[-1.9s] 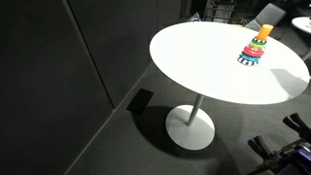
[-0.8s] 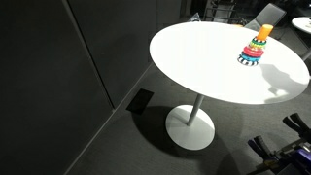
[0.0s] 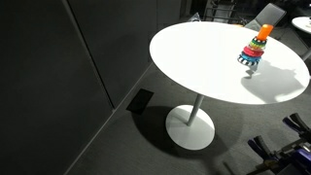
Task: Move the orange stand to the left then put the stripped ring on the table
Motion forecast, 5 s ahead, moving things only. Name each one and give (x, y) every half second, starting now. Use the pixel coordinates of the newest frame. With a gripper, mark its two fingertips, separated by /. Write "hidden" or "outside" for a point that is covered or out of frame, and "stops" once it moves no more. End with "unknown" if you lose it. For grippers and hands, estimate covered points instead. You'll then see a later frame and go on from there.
orange stand with stacked rings: (254, 47) (254, 47) (254, 47) (254, 47) (254, 47) (254, 47) (255, 47) (256, 46) (257, 43) (258, 48) (265, 51)
small black and white striped ring: (260, 40) (260, 40) (260, 40) (260, 40) (260, 40) (260, 40) (260, 40) (260, 39) (261, 37) (263, 41) (271, 44)
gripper: outside (304, 6)/(286, 12) (294, 10)/(276, 15) (293, 11)/(275, 16) (281, 18)/(265, 23) (274, 25)/(258, 30) (268, 31)/(260, 34) (268, 30)/(260, 33) (269, 27)/(262, 29) (270, 31)/(263, 34) (279, 32)/(272, 35)

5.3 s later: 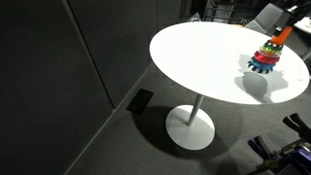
orange stand with stacked rings: (269, 52) (267, 58) (267, 60) stops
small black and white striped ring: (275, 45) (274, 50) (274, 52) (273, 53) (273, 55) (273, 55) (273, 54) (273, 54) (273, 54) (274, 53) (275, 51)
gripper: (283, 33)/(276, 36) (281, 39)/(274, 42) (282, 40)/(272, 44) (284, 36)/(270, 42) (283, 41)/(269, 47) (283, 45)/(269, 51) (284, 46)/(270, 53) (286, 47)/(271, 53) (284, 49)/(270, 55) (280, 52)/(270, 57) (280, 52)/(270, 56)

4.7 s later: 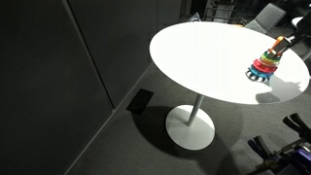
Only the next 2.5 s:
small black and white striped ring: (275, 53) (275, 49) (277, 39) (286, 25) (297, 23) (266, 44)
gripper: (279, 53)/(270, 57) (280, 50)/(270, 54) (283, 38)/(273, 42) (291, 25)/(280, 29) (302, 26)/(289, 30) (300, 35)/(288, 38)

